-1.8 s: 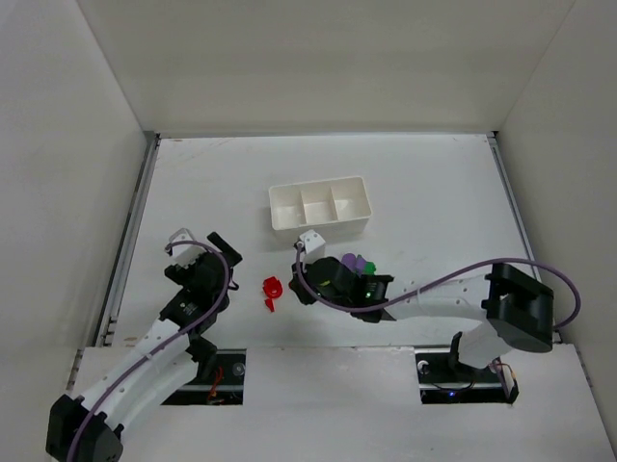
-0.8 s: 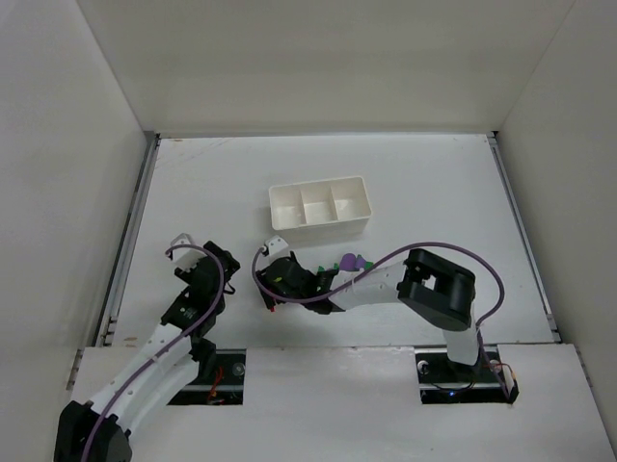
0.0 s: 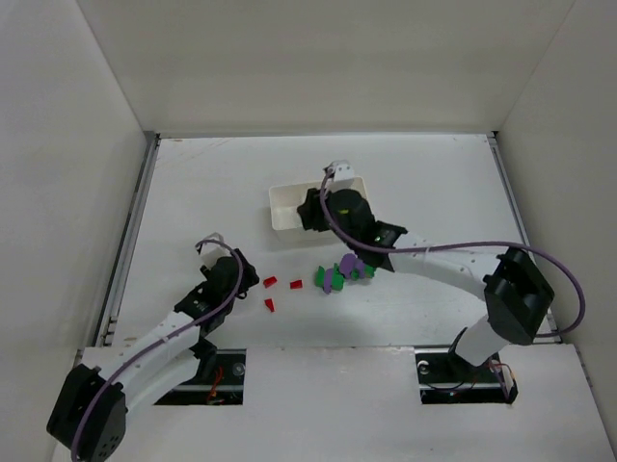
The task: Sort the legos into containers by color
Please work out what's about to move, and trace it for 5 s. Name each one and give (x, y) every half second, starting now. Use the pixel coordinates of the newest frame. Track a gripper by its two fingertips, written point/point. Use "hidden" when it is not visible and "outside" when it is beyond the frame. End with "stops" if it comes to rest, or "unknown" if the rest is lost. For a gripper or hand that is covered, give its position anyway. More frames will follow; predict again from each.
small red oblong lego: (270, 281) hidden hidden hidden hidden hidden hidden hidden hidden (316, 213) (316, 213)
robot's left gripper: (235, 275)/(252, 267) (249, 278)/(270, 273) (255, 278)/(275, 275) (265, 278)/(275, 277) (263, 283)/(281, 282) (268, 285)/(278, 285) (281, 228)/(292, 227) (309, 198)/(322, 197) (281, 198)/(298, 195) (242, 282)/(260, 278) (248, 296)/(266, 292)
robot's right gripper: (299, 209)/(315, 205) (311, 197)/(331, 194) (313, 210)/(335, 206) (313, 228)/(337, 224) (315, 223)/(341, 219) (316, 221)/(342, 217) (329, 224)/(355, 220) (339, 230)/(360, 226) (321, 249)/(328, 246) (288, 288)/(308, 277) (287, 290)/(304, 282)

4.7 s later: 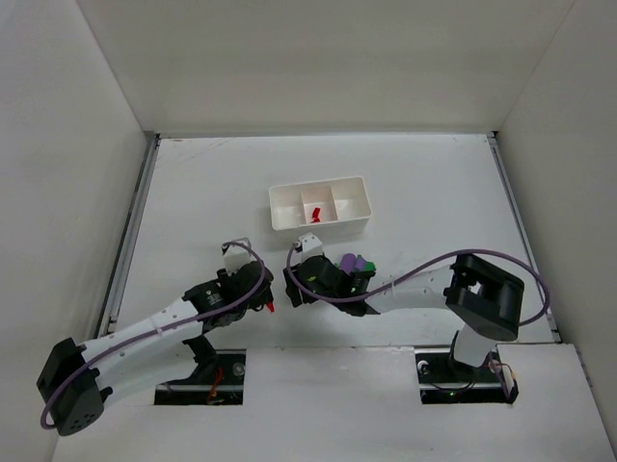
small red lego brick: hidden hidden hidden (313, 224) hidden (325, 219) stops
red wedge lego: (270, 305) hidden hidden hidden hidden hidden hidden hidden (313, 202) stops
robot's left gripper: (246, 292)/(266, 288) (248, 297)/(266, 293) (253, 304)/(273, 302) (260, 307)/(279, 304) (265, 303)/(280, 301) (269, 300)/(276, 299) (304, 201)/(312, 200) (310, 198)/(331, 198) (301, 232)/(322, 232) (295, 252)/(315, 251) (300, 255)/(322, 253)
robot's right gripper: (287, 290)/(306, 280) (291, 286)/(303, 280) (298, 258)/(304, 256) (322, 213)/(329, 212) (320, 203)/(337, 201) (340, 209)/(360, 207) (368, 228)/(386, 229) (363, 230)/(388, 232) (355, 260)/(383, 264) (351, 260)/(372, 265) (354, 257)/(371, 262)

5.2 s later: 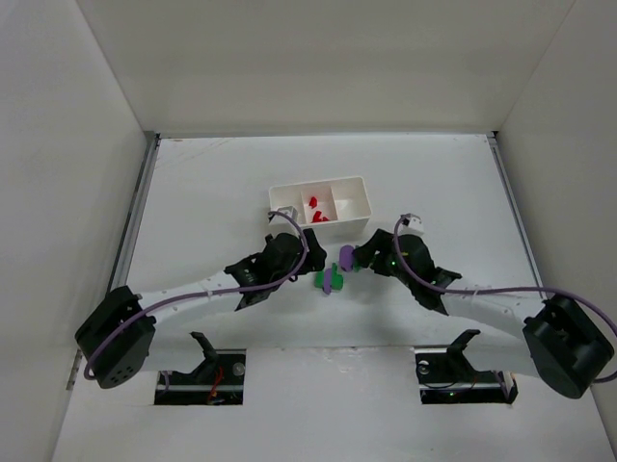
purple oval lego: (346, 258) (332, 237) (319, 230) (310, 230) (307, 230) (305, 231) (304, 231) (303, 232) (301, 234) (299, 239) hidden
green flat lego plate: (356, 263) (341, 245) (331, 235) (321, 233) (317, 232) (315, 231) (313, 231) (313, 231) (314, 233) (311, 244) (295, 272)
purple curved lego brick: hidden (347, 241) (338, 234) hidden hidden hidden hidden hidden (323, 236) (325, 238) hidden
robot's left gripper: (302, 254)/(325, 252) (308, 248)/(328, 243) (312, 244)/(329, 240) (314, 243)/(329, 239) (313, 244)/(329, 240) (315, 244)/(328, 242) (315, 244)/(327, 242) (311, 245)/(327, 243) (311, 246)/(323, 245) (312, 244)/(318, 244) (304, 247)/(310, 246)
robot's right gripper: (355, 251)/(372, 256) (341, 231)/(355, 236) (329, 225)/(340, 232) (320, 227)/(329, 234) (316, 227)/(324, 235) (314, 228)/(322, 236) (313, 228)/(322, 236) (314, 228)/(322, 236) (314, 228)/(323, 236) (317, 225)/(329, 234) (324, 229)/(333, 236)

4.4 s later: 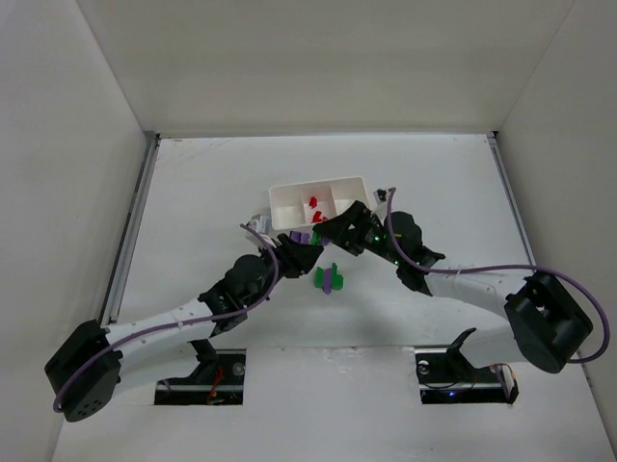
purple oval lego: (299, 239) hidden hidden hidden hidden (258, 256) (258, 256) hidden hidden hidden hidden
green flat lego plate: (314, 238) (299, 265) (284, 293) hidden hidden hidden hidden hidden hidden hidden hidden
robot's left gripper: (311, 246)/(321, 245) (309, 246)/(314, 245) (266, 248)/(280, 242) (242, 251)/(261, 240) (232, 257)/(251, 243) (232, 257)/(250, 242) (237, 258)/(256, 245) (241, 263)/(262, 251) (243, 260)/(265, 250) (242, 257)/(259, 250) (251, 246)/(262, 242)
robot's right gripper: (315, 226)/(327, 236) (320, 225)/(331, 232) (322, 254)/(329, 255) (271, 303)/(297, 287) (268, 306)/(292, 287) (275, 290)/(294, 276) (282, 207)/(304, 201) (276, 206)/(298, 200) (280, 208)/(304, 202) (310, 224)/(334, 218) (344, 222)/(368, 220)

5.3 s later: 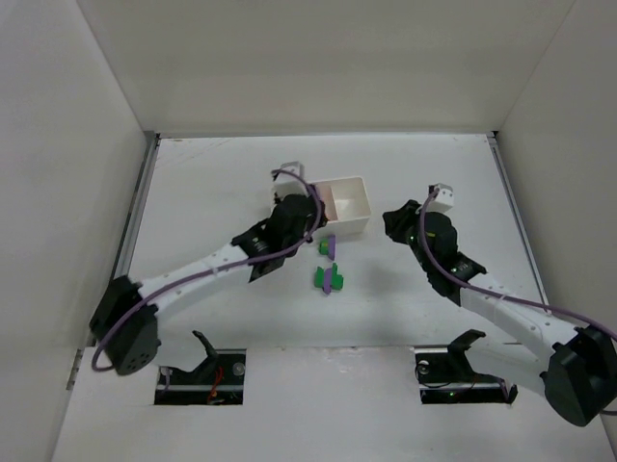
purple oval lego: (314, 194) hidden (357, 211) (355, 214) hidden (354, 216) (354, 216) (354, 216) (354, 216) hidden hidden
purple curved lego brick: (332, 247) (332, 247) (332, 247) hidden hidden hidden hidden (323, 243) (320, 245) stops
small green lego brick: (324, 247) (324, 247) (324, 247) (324, 247) (324, 247) (324, 247) (322, 245) (317, 244) hidden hidden (307, 249)
robot's left gripper: (309, 205)/(322, 204) (353, 199)/(365, 199) (343, 195)/(368, 195) (300, 212)/(318, 211) (280, 253)/(297, 250) (278, 254)/(295, 249) (281, 257)/(298, 252) (288, 256)/(307, 249) (299, 250)/(314, 242) (306, 247)/(314, 243) (300, 240)/(307, 236)
robot's right gripper: (384, 213)/(389, 214) (393, 212)/(400, 215) (385, 214)/(399, 220) (329, 236)/(348, 234) (327, 249)/(342, 248) (325, 256)/(336, 255) (326, 252)/(331, 251) (320, 254)/(325, 252) (315, 257)/(320, 255) (314, 261)/(318, 260) (316, 255)/(320, 253)

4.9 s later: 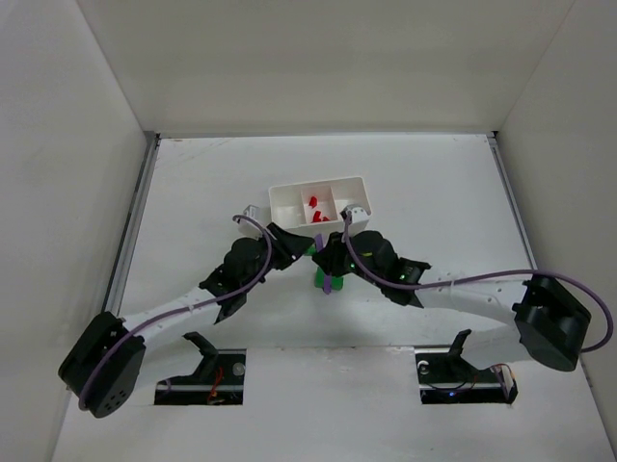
purple curved lego brick: (319, 244) (312, 238) (305, 232) (300, 227) (301, 224) (303, 218) (309, 204) (320, 199) (337, 203) (342, 204) (342, 204)
small green lego brick: (311, 249) (286, 248) (261, 246) (240, 246) (240, 247) (240, 248) (251, 246) hidden hidden hidden hidden
robot's left gripper: (304, 242)/(310, 238) (284, 243)/(292, 239) (258, 238)/(266, 233) (224, 244)/(232, 237) (224, 246)/(232, 239) (231, 245)/(239, 239) (238, 243)/(246, 237) (258, 238)/(267, 233) (263, 227)/(272, 222) (284, 194)/(294, 191) (284, 198)/(301, 196)
robot's right gripper: (315, 256)/(319, 254) (322, 251)/(327, 250) (305, 240)/(310, 239) (297, 241)/(302, 240) (300, 245)/(305, 243) (301, 229)/(306, 227) (291, 220)/(295, 219) (347, 193)/(352, 193) (349, 194)/(368, 194) (375, 225)/(383, 226) (371, 226)/(391, 229)

